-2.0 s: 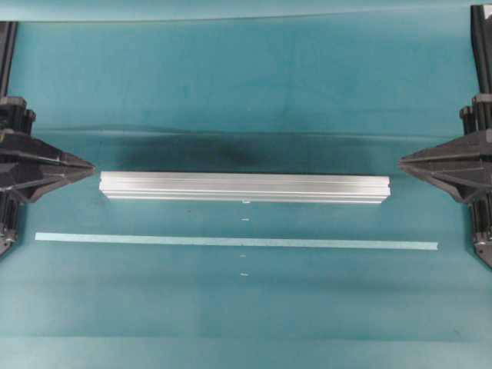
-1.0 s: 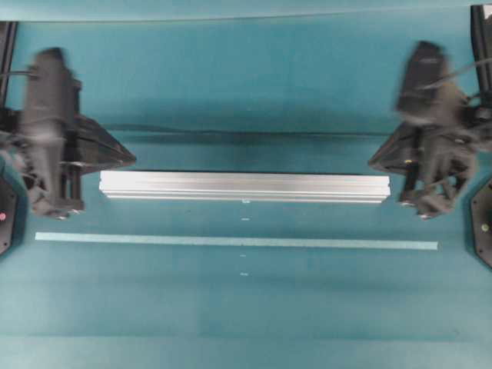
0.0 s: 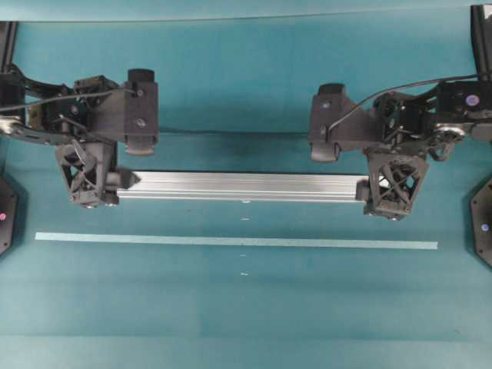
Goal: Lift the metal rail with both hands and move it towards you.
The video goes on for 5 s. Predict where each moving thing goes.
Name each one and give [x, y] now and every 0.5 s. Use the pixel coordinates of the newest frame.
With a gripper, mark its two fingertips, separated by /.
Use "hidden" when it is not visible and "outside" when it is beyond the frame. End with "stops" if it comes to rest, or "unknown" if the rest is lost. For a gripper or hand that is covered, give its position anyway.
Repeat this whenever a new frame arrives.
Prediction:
silver metal rail: [244, 187] [244, 187] [244, 187] [244, 187] [244, 187] [245, 183] [245, 178] [246, 170] [246, 165] [242, 159] [241, 160]
robot's left gripper: [155, 140]/[153, 186] [156, 148]/[153, 199] [158, 159]/[154, 206] [162, 162]/[159, 208] [160, 171]/[158, 202] [159, 180]/[158, 196] [158, 174]/[157, 191] [147, 164]/[146, 182] [139, 157]/[138, 179] [119, 142]/[118, 166] [118, 144]/[117, 168]
robot's right gripper: [357, 203]/[360, 159] [347, 212]/[346, 164] [337, 209]/[337, 164] [338, 215]/[338, 172] [337, 210]/[338, 172] [336, 202]/[336, 183] [342, 204]/[342, 185] [350, 193]/[351, 172] [366, 194]/[368, 171] [375, 192]/[377, 166] [377, 194]/[378, 168]

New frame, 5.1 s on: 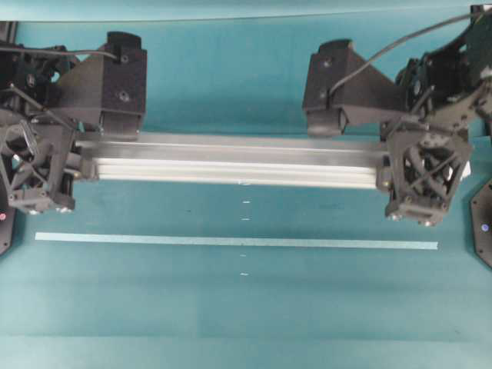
silver metal rail: [241, 161] [248, 189] [254, 206] [250, 213] [249, 217] [249, 223] [248, 224] [247, 224] [247, 224] [249, 222] [251, 220]
robot's left gripper: [117, 145]/[116, 169] [137, 173]/[137, 195] [157, 196]/[157, 215] [158, 207]/[158, 224] [158, 208]/[158, 225] [158, 213]/[158, 230] [159, 214]/[159, 231] [160, 214]/[160, 231] [162, 215]/[162, 232] [166, 217]/[166, 234] [168, 203]/[171, 248]
robot's right gripper: [376, 198]/[378, 172] [363, 217]/[366, 194] [350, 227]/[352, 206] [338, 230]/[340, 211] [334, 236]/[336, 217] [333, 244]/[335, 224] [331, 244]/[334, 225] [331, 244]/[333, 225] [332, 242]/[334, 223] [331, 243]/[334, 220] [326, 253]/[333, 211]

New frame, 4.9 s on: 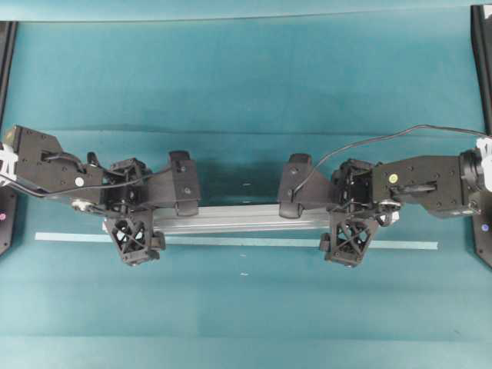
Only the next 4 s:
robot's left gripper: [169, 202]/[172, 248] [167, 202]/[168, 247] [161, 201]/[161, 247] [156, 199]/[156, 244] [158, 190]/[156, 237] [162, 169]/[161, 222] [160, 150]/[159, 208] [126, 133]/[125, 194] [119, 119]/[116, 185]
robot's right gripper: [326, 250]/[332, 208] [323, 259]/[331, 218] [320, 262]/[328, 220] [317, 264]/[326, 222] [313, 246]/[323, 203] [319, 224]/[328, 176] [324, 211]/[331, 159] [354, 200]/[357, 145] [374, 196]/[375, 140]

